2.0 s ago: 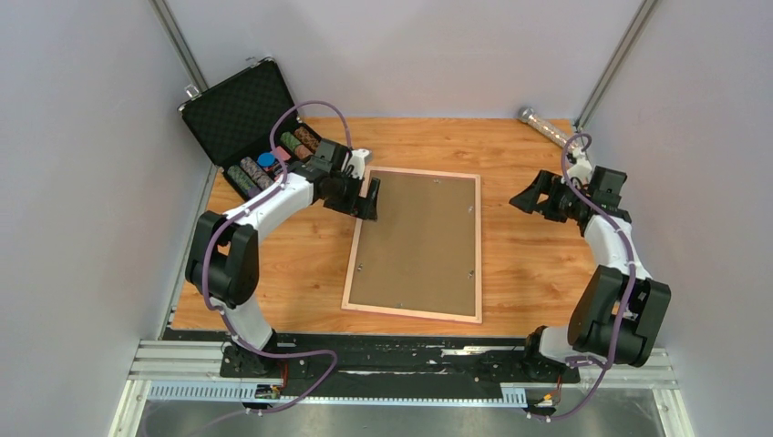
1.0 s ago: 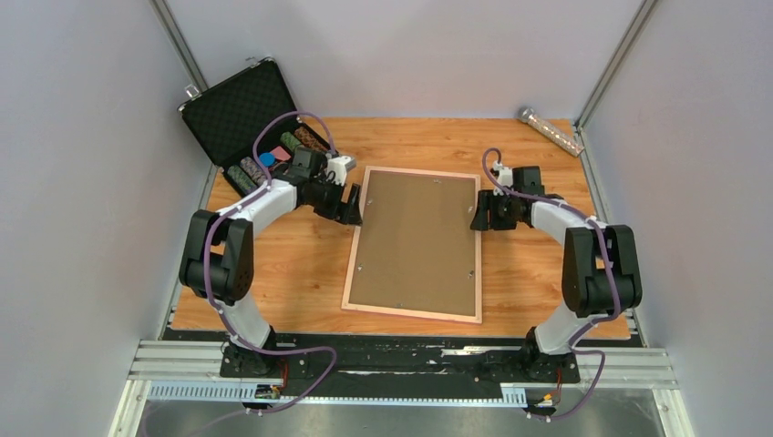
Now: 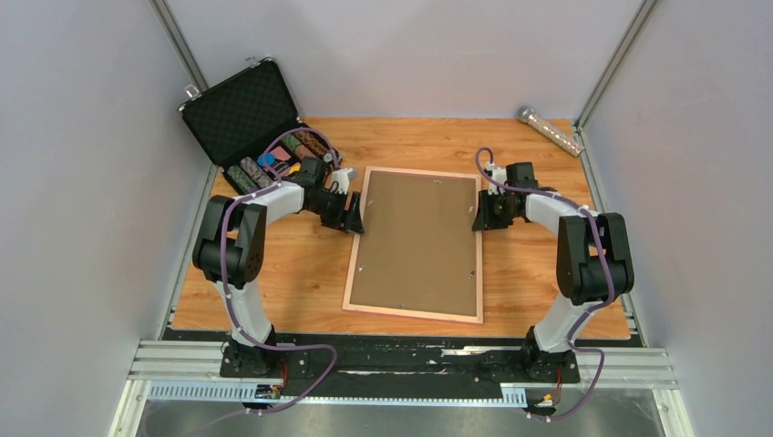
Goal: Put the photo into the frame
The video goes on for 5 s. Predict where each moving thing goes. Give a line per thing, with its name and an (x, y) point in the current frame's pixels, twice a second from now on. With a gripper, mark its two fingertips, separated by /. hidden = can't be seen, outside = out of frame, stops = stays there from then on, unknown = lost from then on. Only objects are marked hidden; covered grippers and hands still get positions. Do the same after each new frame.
robot's left gripper: (349, 230)/(364, 233) (351, 231)/(365, 234) (354, 233)/(369, 236) (346, 228)/(367, 234) (328, 211)/(354, 221) (347, 199)/(371, 213) (358, 200)/(380, 214) (361, 205)/(378, 216) (365, 208)/(377, 216) stops
robot's right gripper: (475, 228)/(481, 228) (477, 229)/(482, 229) (481, 233)/(486, 232) (476, 233)/(496, 228) (484, 207)/(516, 199) (478, 201)/(509, 195) (473, 203)/(502, 198) (473, 204)/(499, 200) (472, 208)/(498, 203) stops

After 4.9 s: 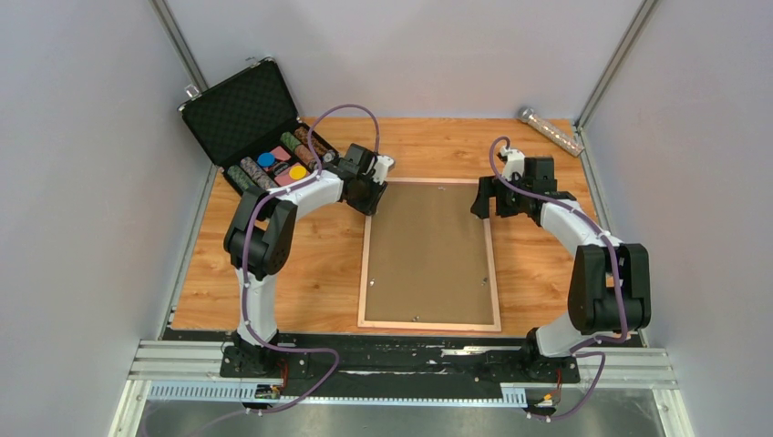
robot's left gripper: (368, 209)/(375, 213) (368, 208)/(375, 212) (365, 205)/(381, 215) (366, 206)/(378, 213) (367, 207)/(377, 213) (368, 207)/(375, 212) (368, 207)/(377, 212) (363, 202)/(382, 214) (359, 206)/(378, 219) (353, 219)/(370, 234) (351, 228)/(367, 244)
robot's right gripper: (472, 209)/(497, 205) (472, 211)/(496, 207) (472, 212)/(496, 208) (472, 213)/(495, 209) (471, 213)/(495, 210) (471, 213)/(495, 210) (471, 213)/(495, 210) (472, 214)/(495, 210) (473, 215)/(497, 211) (477, 220)/(493, 218) (484, 225)/(489, 224)

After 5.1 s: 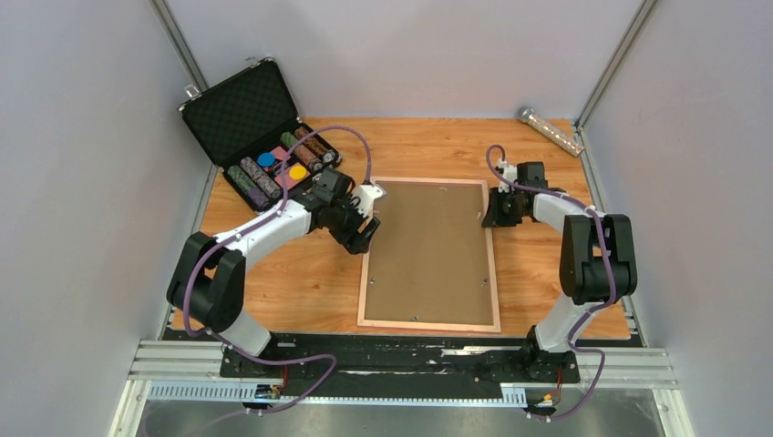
robot's left gripper: (353, 234)/(368, 251) (362, 250)/(376, 269) (363, 252)/(377, 272) (364, 255)/(377, 275) (364, 259)/(375, 273) (364, 258)/(377, 277) (365, 259)/(375, 273) (365, 260)/(375, 273) (364, 253)/(375, 269) (361, 240)/(377, 262) (363, 212)/(379, 224)

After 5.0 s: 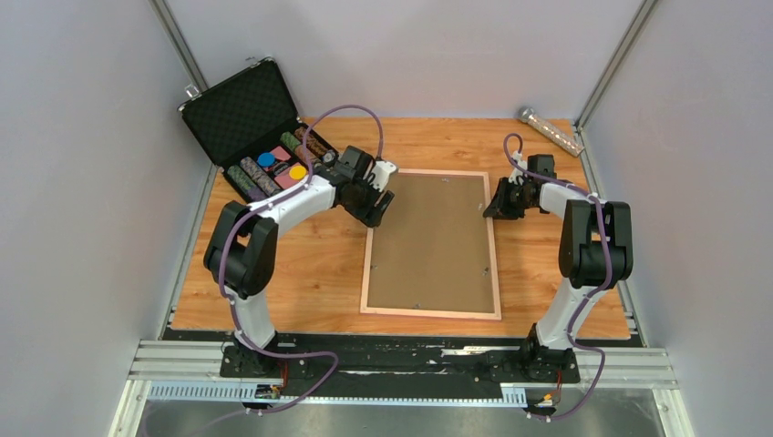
robot's right gripper: (487, 215)/(490, 216) (487, 215)/(490, 216) (486, 214)/(492, 216) (483, 212)/(495, 216) stops

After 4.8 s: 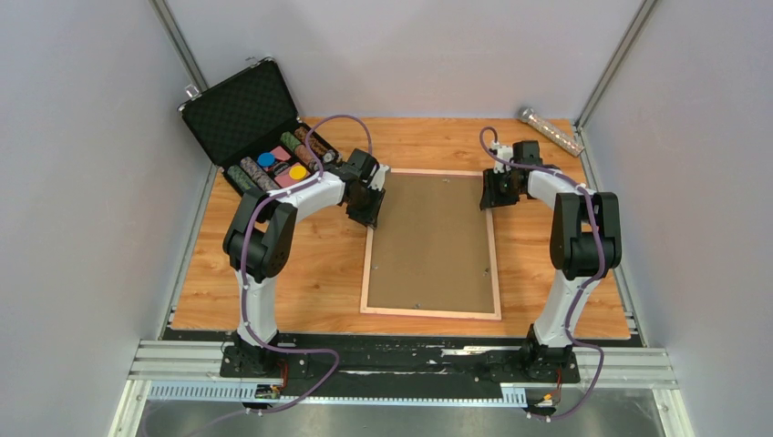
robot's right gripper: (481, 206)/(489, 205) (482, 208)/(491, 208) (484, 208)/(495, 210) (485, 208)/(494, 210) (482, 205)/(492, 208) (483, 205)/(491, 207) (484, 205)/(492, 206) (484, 205)/(492, 205) (483, 206)/(493, 205) (488, 212)/(503, 211) (487, 254)/(503, 250)

